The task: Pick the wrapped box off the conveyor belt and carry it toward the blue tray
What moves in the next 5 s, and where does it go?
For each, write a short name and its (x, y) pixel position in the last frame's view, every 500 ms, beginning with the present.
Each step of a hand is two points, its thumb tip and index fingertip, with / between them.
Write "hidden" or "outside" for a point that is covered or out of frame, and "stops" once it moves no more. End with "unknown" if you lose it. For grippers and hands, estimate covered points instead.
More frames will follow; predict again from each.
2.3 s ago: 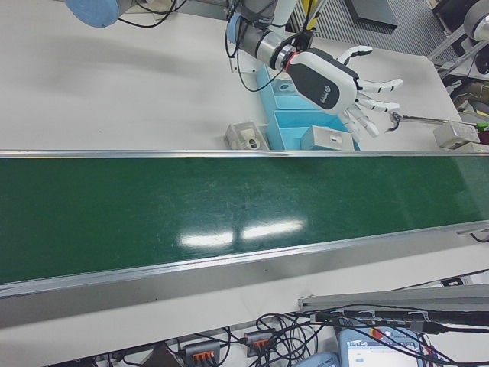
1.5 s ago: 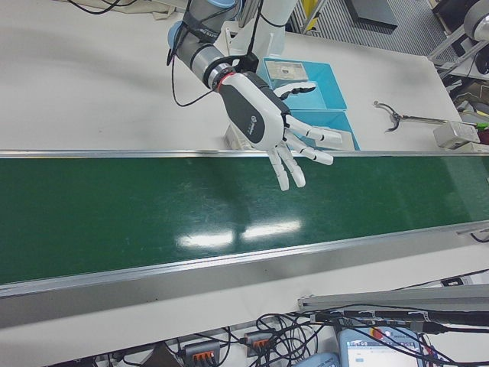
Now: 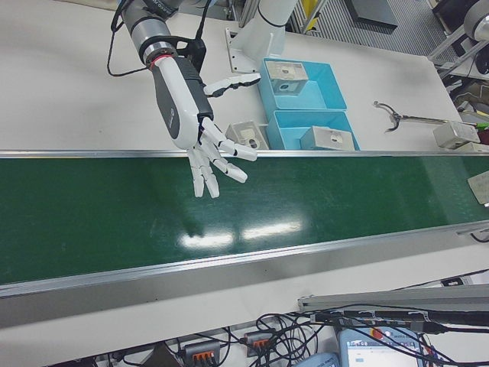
wrapped white box: (483, 188) (480, 187) (476, 185) (473, 184) (470, 184) (468, 183) (461, 183) (454, 183) (447, 183) (439, 183) (430, 184)
white five-fingered robot hand: (260, 77)/(257, 156) (270, 122)/(265, 206) (293, 131)/(300, 216) (301, 127)/(316, 208) (305, 121)/(325, 197) (309, 115)/(334, 187) (314, 116)/(339, 184) (319, 116)/(345, 181) (322, 120)/(348, 182) (324, 127)/(348, 190) (326, 133)/(348, 197)

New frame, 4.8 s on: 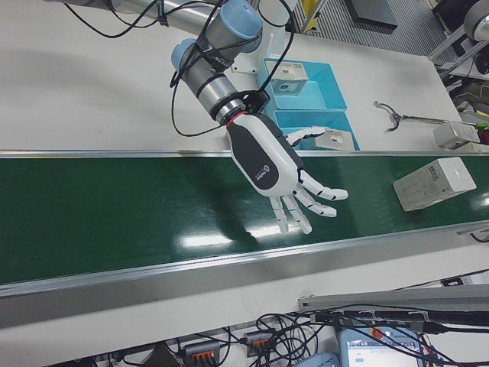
wrapped white box: (434, 183) (424, 184) (415, 184) (405, 185) (395, 185) (385, 186) (373, 186) (362, 187) (350, 187) (339, 187) (329, 187)
white five-fingered robot hand: (325, 131)/(348, 195) (327, 138)/(348, 201) (328, 143)/(348, 205) (327, 143)/(347, 205) (326, 143)/(345, 204) (325, 144)/(343, 209) (324, 145)/(341, 215) (323, 146)/(340, 215) (323, 148)/(338, 214) (322, 150)/(337, 215) (321, 152)/(335, 211)

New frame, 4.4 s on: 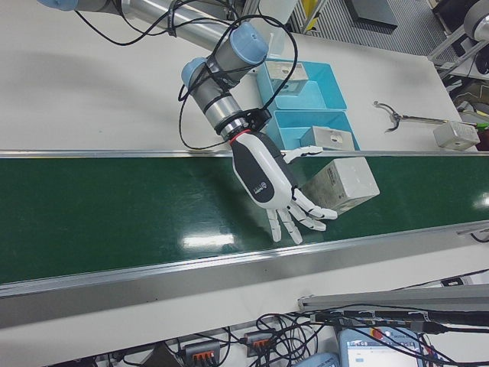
wrapped white box: (341, 187) (331, 187) (320, 186) (318, 181) (342, 145) (380, 90) (366, 77) (352, 64) (338, 50) (330, 65) (321, 80)
white five-fingered robot hand: (322, 149)/(337, 216) (321, 151)/(335, 211) (319, 154)/(334, 207) (320, 151)/(330, 202) (339, 117)/(353, 168) (367, 65)/(395, 115) (355, 54)/(383, 99) (343, 43)/(372, 82) (331, 31)/(360, 66) (333, 24)/(364, 67) (335, 18)/(368, 68)

